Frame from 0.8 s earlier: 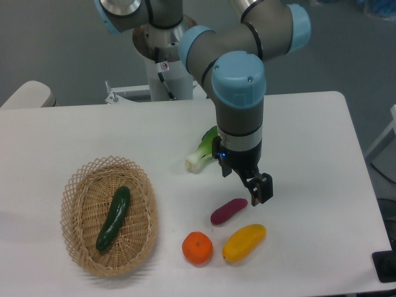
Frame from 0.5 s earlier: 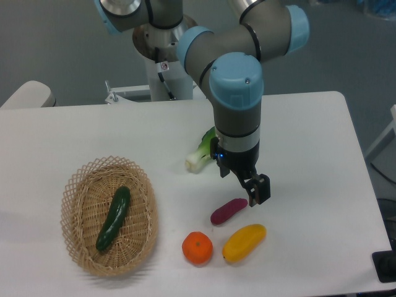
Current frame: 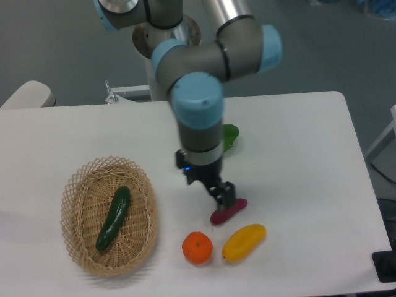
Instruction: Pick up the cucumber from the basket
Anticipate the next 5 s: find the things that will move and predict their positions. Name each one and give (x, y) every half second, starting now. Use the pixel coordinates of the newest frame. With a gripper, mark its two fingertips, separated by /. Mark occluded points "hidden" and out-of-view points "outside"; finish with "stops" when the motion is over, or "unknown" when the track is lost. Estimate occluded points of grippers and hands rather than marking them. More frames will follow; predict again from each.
dark green cucumber: (114, 218) (114, 218) (114, 218) (114, 219) (115, 220) (115, 221) (119, 226) (175, 226) (227, 220) (261, 209) (267, 209)
gripper: (221, 208)/(194, 183) (174, 208)/(141, 194) (146, 209)/(115, 197) (139, 212)/(108, 200) (134, 217)/(104, 205) (125, 216)/(114, 212) (122, 223)/(113, 219) (162, 230)/(153, 225) (247, 218)/(237, 211) (275, 209)/(265, 202) (280, 209)/(269, 202)

